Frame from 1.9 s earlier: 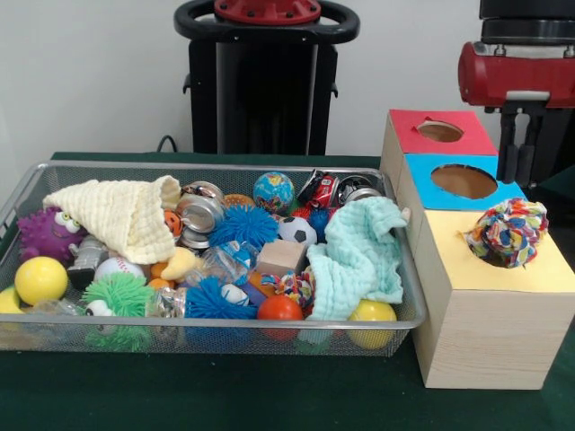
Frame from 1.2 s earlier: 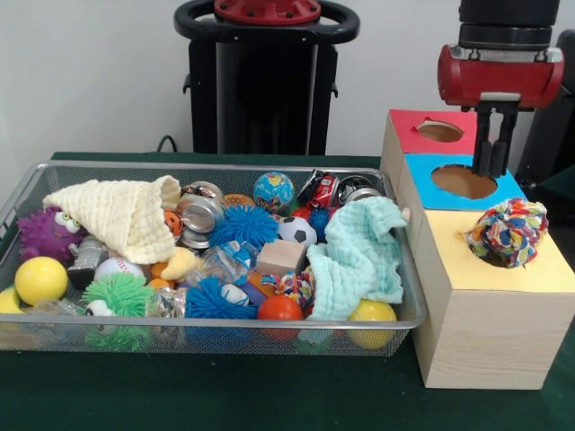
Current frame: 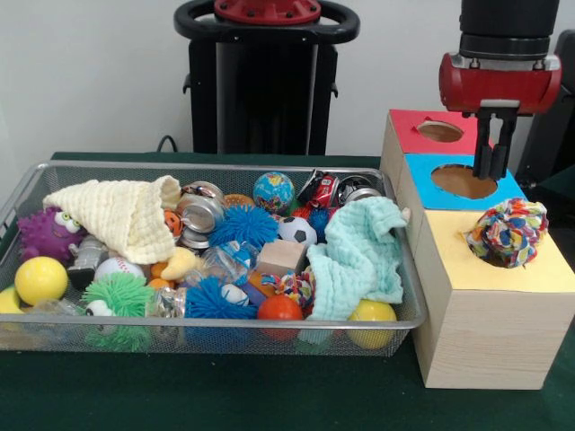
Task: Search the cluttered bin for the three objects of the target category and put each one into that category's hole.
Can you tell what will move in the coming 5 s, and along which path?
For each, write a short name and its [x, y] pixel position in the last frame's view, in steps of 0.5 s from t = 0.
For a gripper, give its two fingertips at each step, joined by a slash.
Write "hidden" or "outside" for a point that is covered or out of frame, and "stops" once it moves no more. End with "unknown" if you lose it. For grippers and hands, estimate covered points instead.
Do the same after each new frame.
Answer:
gripper: [482, 177]/[482, 177] [497, 178]/[497, 178] [499, 181]/[499, 181] [498, 184]/[498, 184] [488, 196]/[488, 196] [482, 205]/[482, 205] [484, 215]/[484, 215] [492, 223]/[492, 223] [498, 227]/[498, 227] [499, 228]/[499, 228] [487, 225]/[487, 225]

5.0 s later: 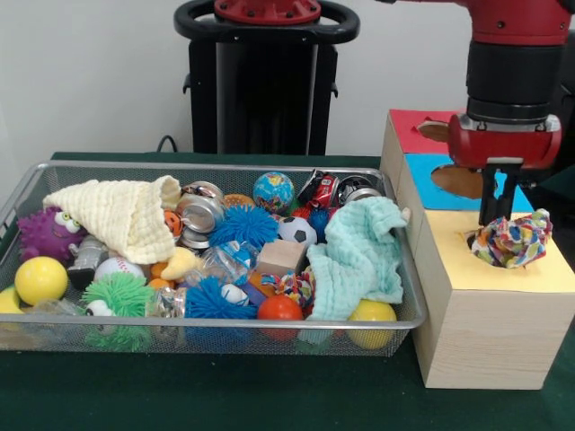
gripper: [487, 225]/[487, 225] [466, 202]/[466, 202] [473, 188]/[473, 188] [473, 189]/[473, 189] [481, 190]/[481, 190] [486, 189]/[486, 189] [500, 189]/[500, 189] [512, 195]/[512, 195] [502, 208]/[502, 208] [488, 219]/[488, 219] [483, 238]/[483, 238]

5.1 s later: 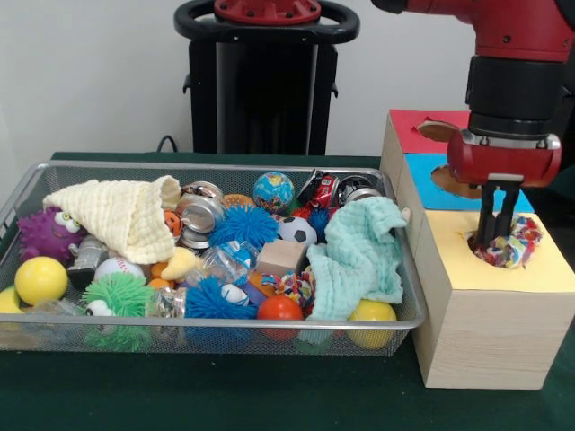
gripper: [485, 243]/[485, 243] [486, 262]/[486, 262] [483, 266]/[483, 266] [475, 255]/[475, 255] [479, 231]/[479, 231] [482, 215]/[482, 215] [486, 211]/[486, 211] [487, 214]/[487, 214] [490, 220]/[490, 220] [489, 237]/[489, 237] [486, 250]/[486, 250]

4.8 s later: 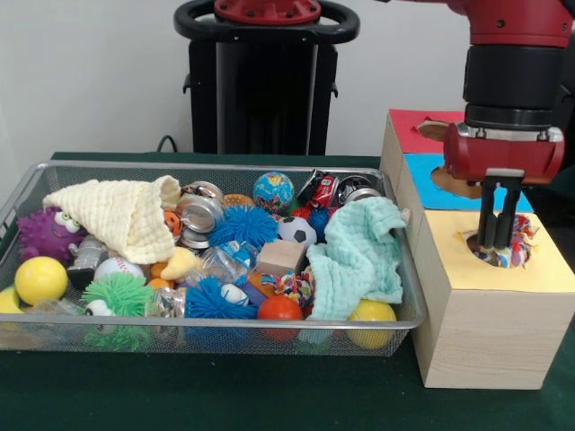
gripper: [486, 245]/[486, 245] [489, 256]/[489, 256] [494, 262]/[494, 262] [487, 253]/[487, 253] [467, 196]/[467, 196] [458, 156]/[458, 156] [368, 164]/[368, 164] [332, 166]/[332, 166] [352, 164]/[352, 164] [346, 164]/[346, 164] [325, 164]/[325, 164]

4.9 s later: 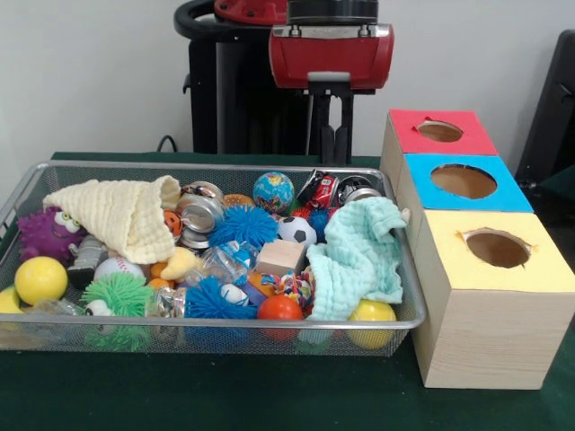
gripper: [329, 164]/[329, 164] [318, 165]/[318, 165] [312, 166]/[312, 166] [311, 168]/[311, 168] [308, 171]/[308, 171] [308, 174]/[299, 174] [347, 181]/[306, 180] [348, 200]/[308, 200] [339, 215]/[301, 216] [328, 238]/[290, 238] [320, 265]/[283, 265]

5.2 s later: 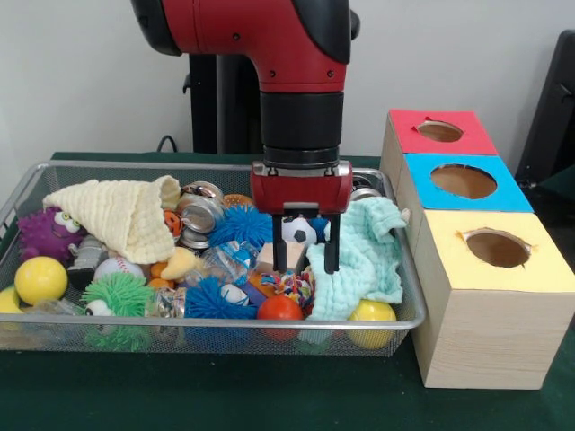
gripper: [321, 270]/[284, 271] [321, 274]/[285, 275] [317, 276]/[282, 276] [311, 276]/[275, 276] [288, 274]/[255, 273] [283, 279]/[250, 277] [290, 288]/[257, 287] [295, 288]/[262, 287] [299, 285]/[270, 284] [289, 285]/[289, 285] [291, 285]/[291, 285]

